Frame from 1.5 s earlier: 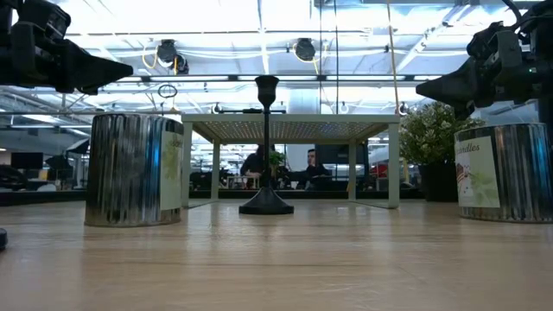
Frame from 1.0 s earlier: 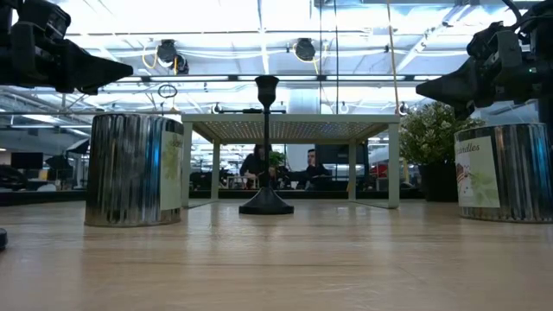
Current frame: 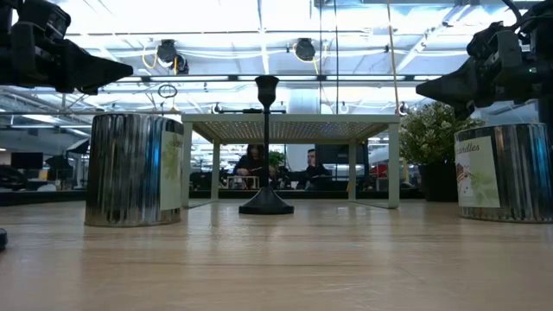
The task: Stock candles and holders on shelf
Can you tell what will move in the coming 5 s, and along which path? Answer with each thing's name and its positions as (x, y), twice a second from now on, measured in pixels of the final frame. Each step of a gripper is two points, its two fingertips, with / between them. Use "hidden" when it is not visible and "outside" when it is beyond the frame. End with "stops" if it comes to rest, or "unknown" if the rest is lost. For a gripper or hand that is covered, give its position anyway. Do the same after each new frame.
black candlestick holder: (266, 147) (266, 147) (266, 147) (266, 147) (266, 147) (266, 147) (266, 147) (266, 147) (270, 147) (272, 140) (269, 108)
robot's left gripper: (132, 69)/(132, 69) (132, 69)/(132, 69) (132, 69)/(132, 69) (130, 63)/(129, 62) (131, 31)/(129, 27) (174, 37)/(171, 27) (230, 57)/(229, 47) (262, 88)/(264, 77) (266, 107)/(270, 99) (284, 107)/(290, 100) (284, 73)/(286, 67)
robot's right gripper: (419, 95)/(419, 95) (419, 96)/(419, 96) (418, 79)/(418, 79) (417, 55)/(417, 55) (397, 30)/(391, 42) (371, 17)/(362, 33) (372, 17)/(362, 33) (371, 21)/(362, 36) (371, 31)/(361, 45) (372, 40)/(363, 54) (373, 42)/(364, 56)

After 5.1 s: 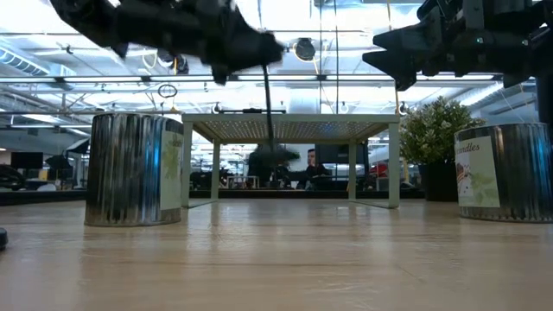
black candlestick holder: (269, 101) (255, 94) (241, 88) (234, 84) stops
robot's left gripper: (280, 51)/(281, 44) outside (237, 38)/(240, 33) (241, 66)/(246, 62) (241, 71)/(248, 64) (227, 74)/(235, 68) (215, 47)/(213, 38) (215, 40)/(210, 29) stops
robot's right gripper: (373, 42)/(364, 56) (373, 34)/(364, 49) (373, 32)/(364, 47) (373, 33)/(364, 47) (397, 15)/(374, 33) outside/(407, 11) outside outside outside outside outside

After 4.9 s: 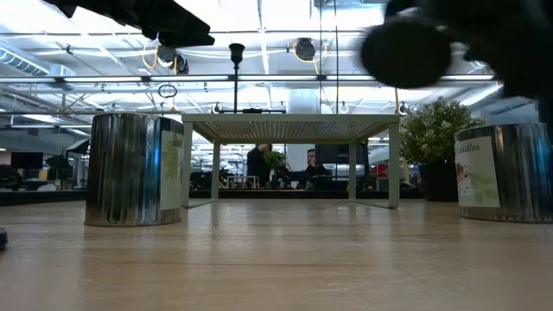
black candlestick holder: (406, 45) (276, 40) (295, 84) stops
black candlestick holder: (3, 238) (3, 238) (3, 238) (3, 238) (3, 238) (3, 238) (3, 238) (3, 238) (6, 209) (50, 149) (149, 107)
robot's left gripper: (215, 40)/(209, 30) (210, 51)/(203, 39) (209, 50)/(201, 38) (210, 48)/(202, 36) (200, 62)/(187, 51) (139, 84)/(95, 66) (32, 54)/outside (3, 71)/outside outside outside outside
robot's right gripper: outside (270, 41)/(270, 41) (283, 83)/(283, 83) (282, 82)/(283, 83) (282, 82)/(285, 86) (311, 78)/(315, 83) (332, 59)/(329, 72) (353, 16)/(339, 39) outside/(343, 6) outside/(306, 26) (281, 32)/(273, 57)

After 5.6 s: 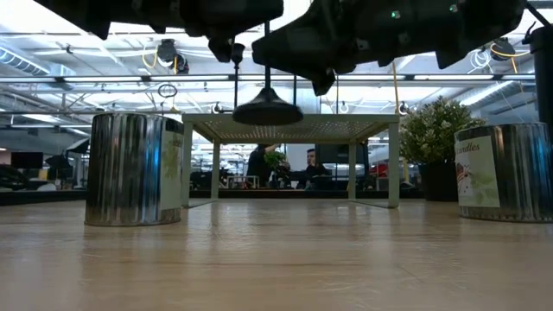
black candlestick holder: (268, 56) (280, 53) (308, 38) (335, 48) (339, 76) (341, 85) stops
ribbed silver candle jar: (134, 170) (134, 170) (134, 170) (134, 170) (134, 170) (134, 170) (134, 170) (134, 170) (133, 170) (160, 144) (194, 111)
robot's left gripper: (277, 5)/(277, 4) (279, 25)/(278, 20) (270, 39)/(268, 35) outside outside (178, 1)/outside (169, 18)/(167, 16) (161, 47)/(139, 34) (116, 133)/(68, 130) (126, 133)/(125, 133) (184, 3)/(183, 2)
robot's right gripper: (265, 65)/(265, 67) (269, 74)/(269, 75) (309, 31)/(309, 31) (330, 50)/(331, 50) (333, 93)/(333, 93) (335, 100)/(338, 102) (341, 78)/(346, 85) (351, 89)/(358, 94) (349, 83)/(356, 90) (350, 78)/(355, 86) (350, 74)/(354, 83)

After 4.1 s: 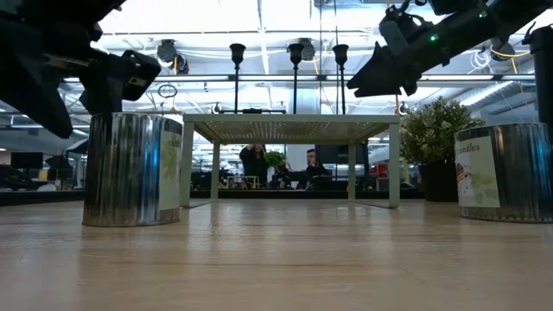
ribbed silver candle jar: (132, 170) (167, 137) (201, 104) (228, 81) (227, 90) stops
robot's left gripper: (117, 134)/(68, 134) (131, 127)/(129, 127) (210, 0)/(210, 0) (234, 58)/(234, 58) (230, 69)/(230, 68) (234, 70)/(234, 69) (235, 60)/(231, 54) (188, 17)/(174, 3) (77, 46)/(57, 22) outside outside
robot's right gripper: (349, 83)/(356, 90) (350, 78)/(355, 86) (350, 74)/(354, 83) (350, 76)/(355, 84) (351, 77)/(355, 84) (351, 77)/(355, 84) (351, 78)/(355, 84) (358, 67)/(357, 75) (368, 62)/(364, 73) (377, 47)/(372, 56) (382, 41)/(376, 48)

